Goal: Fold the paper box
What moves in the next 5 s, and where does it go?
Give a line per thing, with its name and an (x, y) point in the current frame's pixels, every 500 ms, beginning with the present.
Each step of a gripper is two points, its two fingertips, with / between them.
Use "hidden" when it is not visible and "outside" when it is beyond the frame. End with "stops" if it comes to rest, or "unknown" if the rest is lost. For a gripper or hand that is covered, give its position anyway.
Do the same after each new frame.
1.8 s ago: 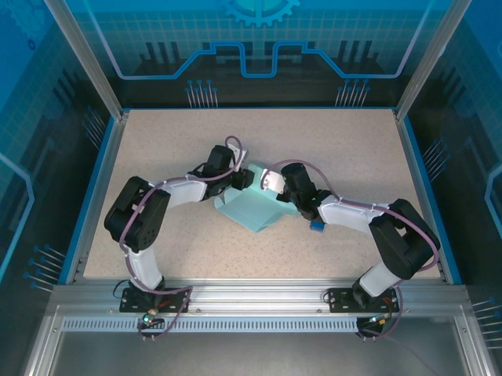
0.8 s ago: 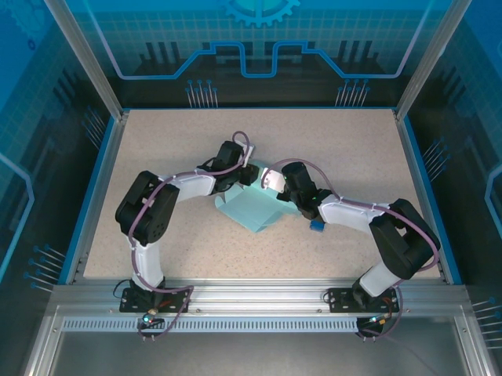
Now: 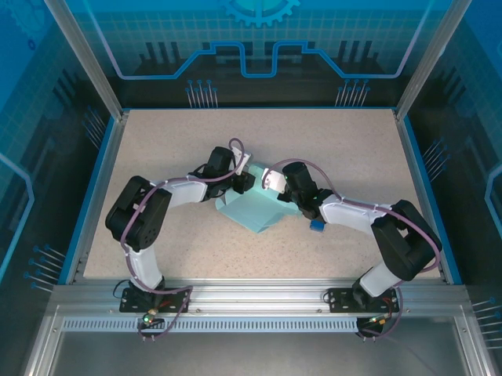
robot's left gripper: (247, 176)/(253, 179) (249, 177)/(250, 178) (246, 177)/(247, 177) (244, 176)/(245, 176) (240, 174)/(241, 174) (240, 173)/(241, 173) (240, 174)/(241, 174) (237, 177)/(238, 177) (236, 177)/(237, 177) stops
robot's right gripper: (283, 177)/(283, 176) (283, 177)/(284, 175) (275, 175)/(282, 165) (294, 174)/(306, 166) (285, 190)/(298, 182) (291, 184)/(304, 179) (286, 172)/(299, 166) (282, 177)/(290, 172) (279, 179)/(286, 176) (271, 179)/(278, 178) (279, 198)/(290, 196)

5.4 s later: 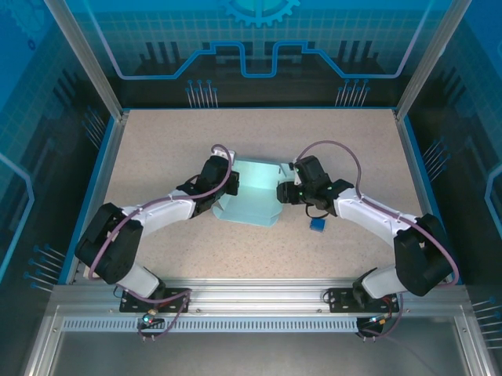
robot's right gripper: (280, 192)/(292, 192) (280, 195)/(292, 196) (279, 191)/(290, 193) (279, 188)/(287, 189) (272, 182)/(278, 183) (266, 186)/(273, 185) (277, 184)/(287, 181) (316, 179)/(326, 179) (298, 188)/(305, 186) (287, 187)/(295, 184) (282, 185)/(290, 180)

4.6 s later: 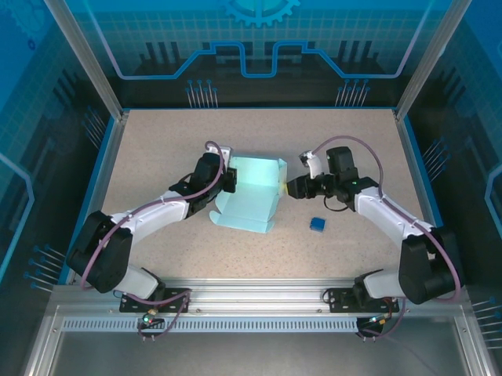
robot's right gripper: (286, 186)/(294, 183) (281, 184)/(289, 179) (275, 184)/(283, 178) (271, 183)/(280, 177) (288, 188)/(304, 185) (268, 206)/(282, 209) (273, 202)/(278, 206) (278, 200)/(278, 201) (278, 194)/(281, 197) (306, 182)/(318, 183) (289, 183)/(300, 178)

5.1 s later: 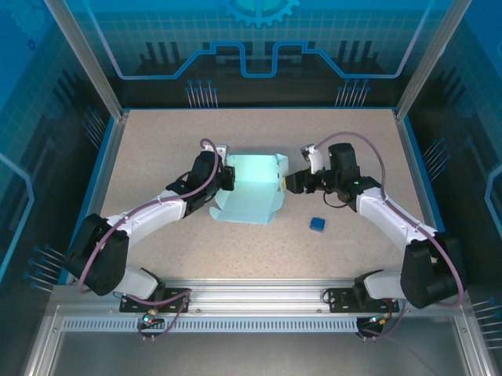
mint green paper box: (249, 187) (249, 186) (250, 186) (250, 188) (250, 190) (245, 194) (240, 196) (241, 195) (241, 198) (241, 200) (245, 198)
robot's left gripper: (230, 170)/(231, 170) (229, 169)/(230, 170) (228, 171)/(229, 171) (230, 173)/(232, 173) (231, 174)/(232, 174) (228, 179)/(229, 179) (222, 181)/(223, 181) (224, 182)/(225, 182) (229, 186)/(229, 187) (229, 190)/(230, 190) (233, 187)/(234, 187)
robot's right gripper: (284, 180)/(295, 175) (273, 174)/(281, 170) (274, 170)/(277, 169) (280, 166)/(282, 166) (276, 170)/(289, 165) (282, 158)/(301, 152) (274, 160)/(294, 153) (276, 160)/(297, 154) (279, 166)/(298, 162) (277, 179)/(295, 174) (280, 192)/(298, 187)

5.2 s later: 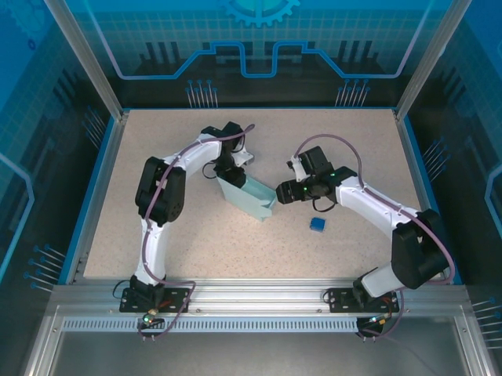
mint green paper box: (247, 196) (247, 197) (247, 199) (235, 201) (246, 198) (252, 197) (251, 198) (249, 199) (247, 198) stops
robot's left gripper: (233, 184)/(239, 188) (236, 154)/(248, 160) (180, 165)/(195, 162) (198, 202)/(209, 197) (229, 188)/(238, 185) (235, 169)/(245, 166) (218, 169)/(229, 166) (216, 169)/(227, 166) (215, 172)/(227, 170) stops
robot's right gripper: (281, 195)/(299, 191) (266, 186)/(283, 182) (258, 199)/(271, 197) (251, 212)/(263, 211) (274, 197)/(288, 193) (281, 176)/(292, 172) (269, 185)/(277, 184) (266, 191)/(271, 190) stops

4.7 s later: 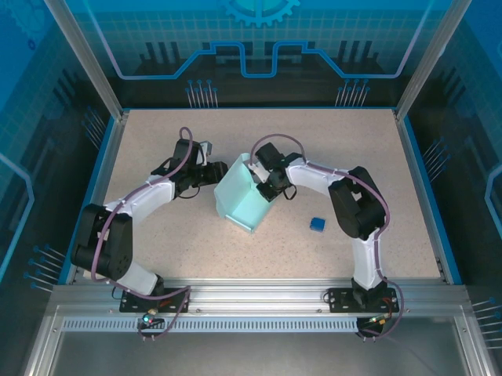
small blue block: (317, 224) (317, 224) (317, 224) (317, 224) (317, 224) (317, 224) (315, 222) hidden hidden hidden (254, 208)
robot's left gripper: (214, 174)/(226, 172) (213, 175)/(226, 173) (213, 176)/(225, 174) (212, 177)/(225, 175) (207, 180)/(220, 178) (207, 180)/(220, 177) (207, 181)/(220, 178) (202, 184)/(215, 181) (199, 185)/(212, 182) (197, 184)/(211, 181) (194, 194)/(208, 191)
robot's right gripper: (267, 194)/(268, 193) (266, 193)/(269, 191) (267, 194)/(276, 189) (272, 192)/(286, 186) (309, 215)/(333, 214) (309, 223)/(327, 222) (310, 218)/(321, 218) (266, 199)/(275, 192) (251, 209)/(258, 200) (253, 209)/(262, 197) (260, 187)/(275, 180)

